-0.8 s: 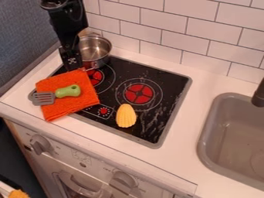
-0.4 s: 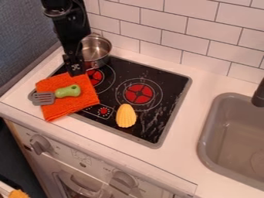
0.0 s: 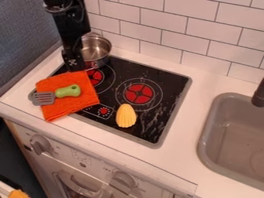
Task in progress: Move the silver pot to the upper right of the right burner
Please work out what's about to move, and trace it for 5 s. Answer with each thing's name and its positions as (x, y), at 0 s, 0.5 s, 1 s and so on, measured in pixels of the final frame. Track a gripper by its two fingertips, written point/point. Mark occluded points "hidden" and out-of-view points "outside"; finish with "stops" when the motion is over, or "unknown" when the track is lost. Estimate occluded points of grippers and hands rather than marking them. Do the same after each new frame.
silver pot: (89, 52) (89, 52) (89, 52) (89, 52) (89, 52) (89, 52) (89, 52) (89, 52) (91, 55) (89, 56) (100, 41)
black robot gripper: (77, 72)/(80, 58) (78, 55)/(91, 40) (86, 50)/(107, 39) (94, 50)/(121, 46) (96, 51)/(123, 50) (97, 52)/(124, 53) (99, 53)/(123, 56) (101, 56)/(120, 59) (106, 58)/(114, 61) (106, 59)/(114, 61) (119, 47)/(125, 49)

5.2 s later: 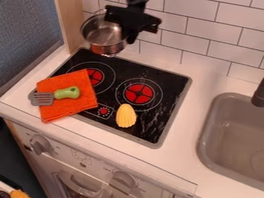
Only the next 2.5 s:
silver pot: (105, 34) (136, 47) (159, 70) (168, 83) stops
black robot gripper: (125, 41)/(130, 43) (158, 56)/(164, 59) (177, 80)/(183, 83) (185, 92)/(191, 97) (177, 83)/(195, 91) (170, 74)/(198, 84)

